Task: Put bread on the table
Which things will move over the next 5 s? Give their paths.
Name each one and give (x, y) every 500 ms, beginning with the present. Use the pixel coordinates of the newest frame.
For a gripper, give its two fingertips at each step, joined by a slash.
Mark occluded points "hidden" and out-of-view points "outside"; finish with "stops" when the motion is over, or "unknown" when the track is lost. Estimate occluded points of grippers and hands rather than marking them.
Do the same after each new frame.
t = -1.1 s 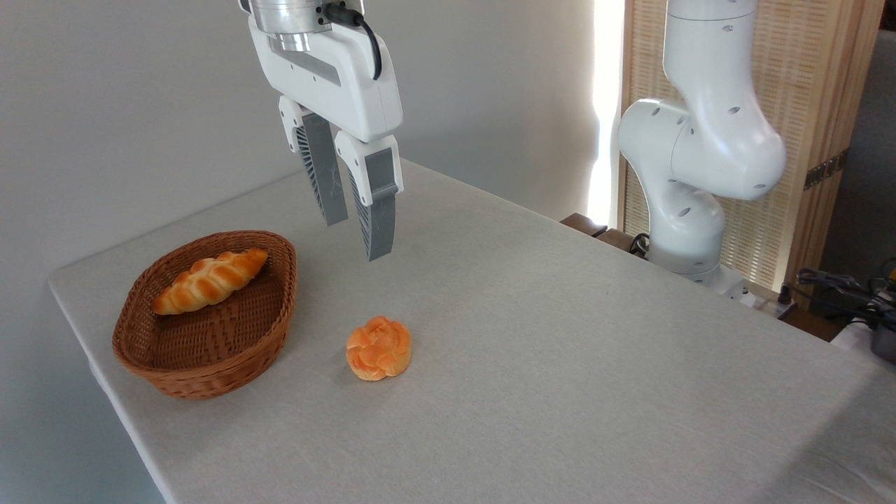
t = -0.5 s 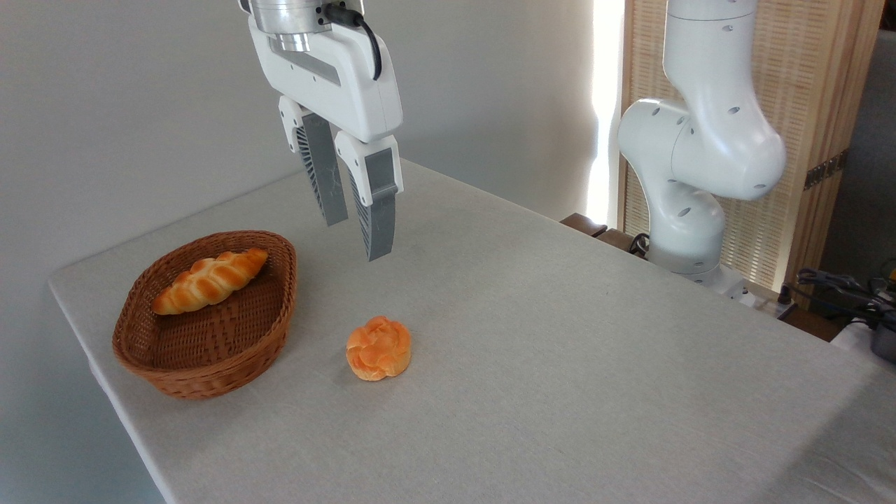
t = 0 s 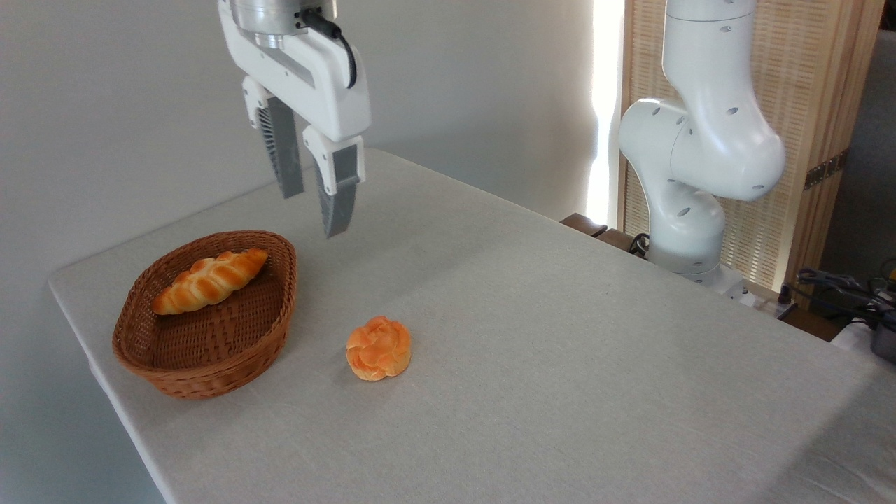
long golden croissant: (210, 281) (210, 281) (210, 281) (210, 281) (209, 282) (209, 282) (208, 282) (208, 281) (218, 275) (266, 255) (371, 236)
robot gripper: (293, 195)/(336, 235) (192, 221)/(239, 256) (180, 252)/(221, 286) (193, 276)/(228, 303) (190, 278)/(225, 305) (187, 280)/(222, 308) (185, 281)/(216, 306) (187, 280)/(207, 297) (195, 274)/(210, 286) (242, 256)/(256, 265) (348, 241)/(356, 250)

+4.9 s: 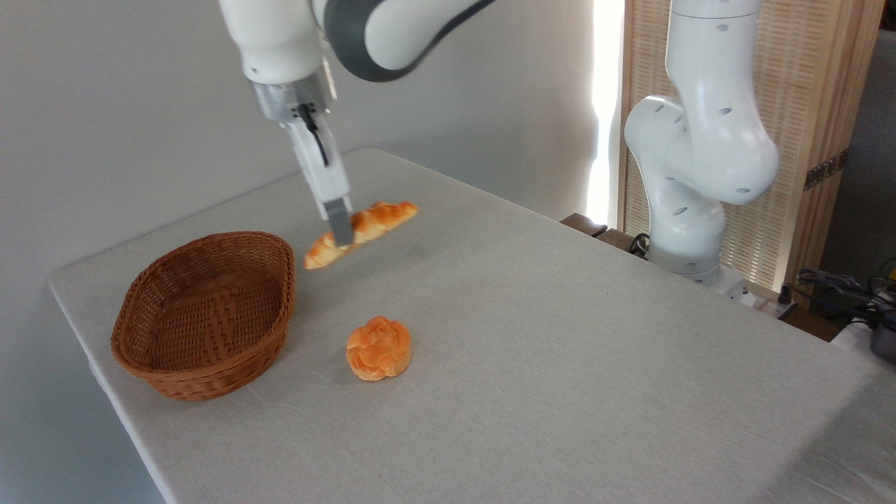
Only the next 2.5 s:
long golden croissant: (360, 232) (397, 251) (407, 270) (416, 287) stops
robot gripper: (337, 237)/(346, 245) (367, 250)/(378, 262) (354, 243)/(367, 265) (329, 227)/(345, 257) (325, 210)/(360, 249) (323, 216)/(361, 252)

